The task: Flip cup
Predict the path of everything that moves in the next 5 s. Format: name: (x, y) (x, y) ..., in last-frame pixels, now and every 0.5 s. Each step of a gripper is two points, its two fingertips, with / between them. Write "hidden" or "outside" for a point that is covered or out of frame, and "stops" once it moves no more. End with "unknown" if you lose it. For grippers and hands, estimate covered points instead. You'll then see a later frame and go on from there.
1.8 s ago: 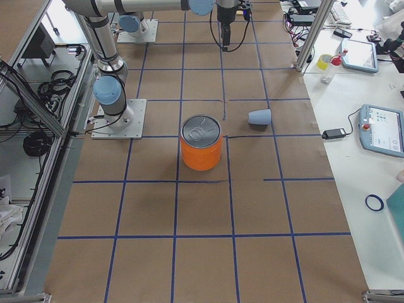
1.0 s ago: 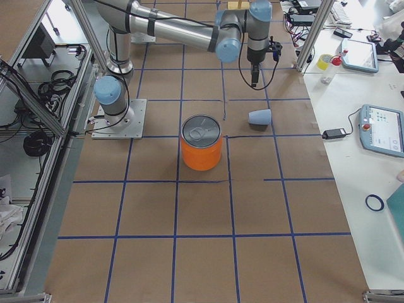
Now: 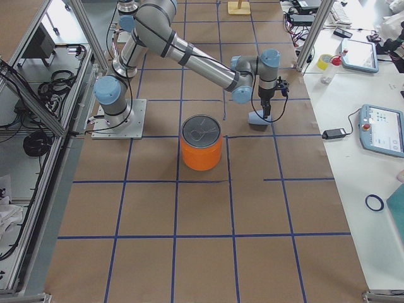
light blue cup: (259, 117) (259, 117) (259, 111) (250, 95) (239, 76) (228, 57) stops
left gripper: (267, 118)/(266, 110) (267, 122)/(266, 114) (267, 116)/(266, 109) (257, 98)/(255, 91) (246, 76)/(241, 71) (234, 55)/(227, 51) (233, 51)/(225, 47) (234, 51)/(226, 48) (236, 52)/(227, 49) (238, 53)/(227, 48) (241, 54)/(227, 48)
right gripper: outside outside outside outside outside (224, 34)/(236, 34) (224, 37)/(236, 37) (224, 40)/(236, 40) (224, 43)/(236, 43) (224, 46)/(235, 46) (225, 48)/(235, 49)

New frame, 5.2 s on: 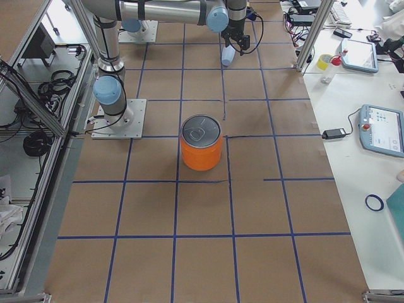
light blue cup: (228, 56) (228, 56) (227, 55) (227, 54) (230, 51) (238, 35) (241, 27) stops
left gripper: (242, 54)/(227, 47) (237, 51)/(228, 43) (236, 53)/(230, 45) (234, 56)/(232, 48) stops
right gripper: (225, 49)/(234, 50) (225, 49)/(234, 50) (225, 48)/(234, 49) (224, 47)/(233, 48) (227, 45)/(236, 45) (234, 29)/(243, 30) (238, 21)/(246, 22) stops

